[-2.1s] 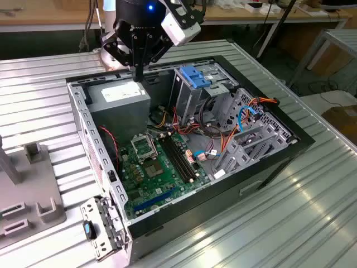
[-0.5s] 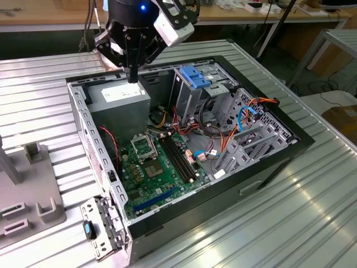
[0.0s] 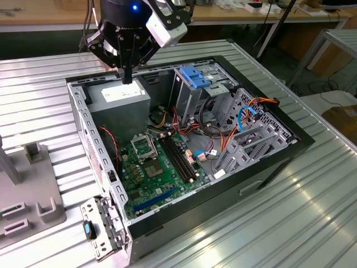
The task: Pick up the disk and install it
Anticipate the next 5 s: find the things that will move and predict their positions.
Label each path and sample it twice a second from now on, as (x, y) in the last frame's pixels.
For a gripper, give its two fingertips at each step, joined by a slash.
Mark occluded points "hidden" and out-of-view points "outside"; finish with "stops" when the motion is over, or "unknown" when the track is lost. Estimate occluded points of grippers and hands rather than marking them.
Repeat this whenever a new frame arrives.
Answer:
gripper: (128, 82)/(128, 82) (126, 82)/(125, 82) (125, 82)/(125, 82) (124, 83)/(123, 83) (123, 83)/(123, 83) (123, 83)/(123, 83) (123, 83)/(122, 83) (122, 83)/(121, 83) (121, 83)/(120, 83) (118, 84)/(118, 84) (118, 84)/(117, 84)

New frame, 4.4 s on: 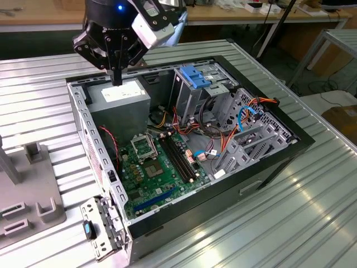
gripper: (118, 84)/(118, 84) (118, 84)/(117, 84) (117, 84)/(117, 84) (115, 84)/(115, 84) (115, 84)/(114, 84) (114, 84)/(114, 84) (112, 85)/(112, 85) stops

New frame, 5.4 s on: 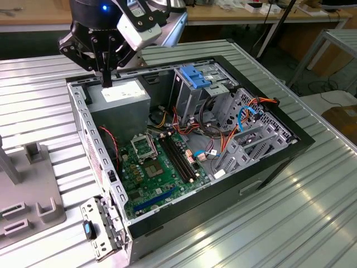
gripper: (108, 85)/(108, 86) (107, 86)/(106, 86) (106, 86)/(106, 86) (106, 86)/(106, 86) (102, 87)/(102, 87) (90, 89)/(90, 89) (81, 90)/(80, 90) (71, 92)/(71, 92) (67, 93)/(66, 93) (61, 94)/(61, 94) (58, 94)/(58, 94)

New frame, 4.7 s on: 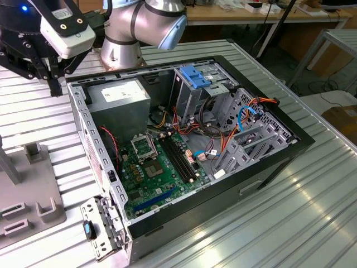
gripper: (59, 94)/(59, 94) (58, 94)/(58, 94) (55, 95)/(55, 95) (39, 98)/(38, 98) (33, 99)/(32, 99) (28, 100)/(28, 100) (23, 100)/(23, 100) (14, 102)/(13, 102) (13, 102)/(12, 102) (2, 104)/(1, 104) (1, 104)/(0, 104)

